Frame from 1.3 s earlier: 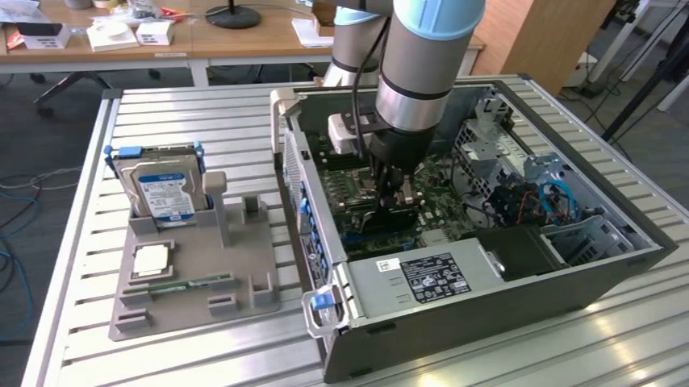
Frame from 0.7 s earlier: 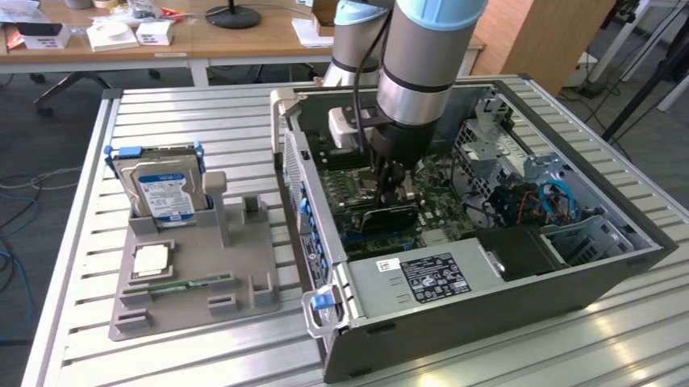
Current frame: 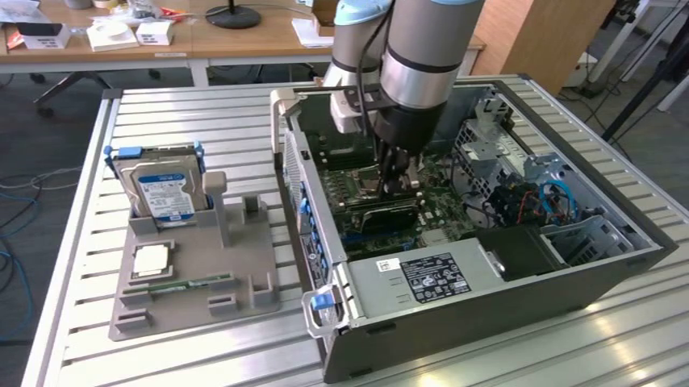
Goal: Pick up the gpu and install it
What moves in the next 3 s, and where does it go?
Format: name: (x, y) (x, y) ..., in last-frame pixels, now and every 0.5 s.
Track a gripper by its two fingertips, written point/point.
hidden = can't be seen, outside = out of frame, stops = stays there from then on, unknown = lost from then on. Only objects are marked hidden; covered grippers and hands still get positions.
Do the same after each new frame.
gripper: (384, 196)/(384, 196) (386, 188)/(386, 188) (389, 179)/(389, 179) (391, 170)/(391, 170) (394, 161)/(394, 161) stops

